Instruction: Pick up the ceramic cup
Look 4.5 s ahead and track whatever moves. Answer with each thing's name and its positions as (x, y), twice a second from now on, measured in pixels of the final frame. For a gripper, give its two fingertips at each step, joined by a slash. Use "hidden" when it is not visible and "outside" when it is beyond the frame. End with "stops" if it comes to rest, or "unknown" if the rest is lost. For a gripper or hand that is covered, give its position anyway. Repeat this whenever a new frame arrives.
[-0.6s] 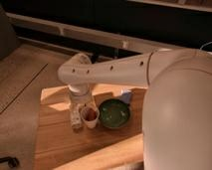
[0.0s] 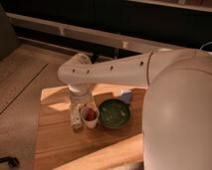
robot's right gripper: (74, 112)/(95, 110) (74, 112)/(95, 110) (74, 112)/(95, 110) (74, 112)/(95, 110) (63, 116)/(84, 110) (63, 119)/(83, 111) (61, 116)/(81, 113) (67, 115)/(86, 116) (78, 122)/(91, 121) (81, 117)/(83, 117)

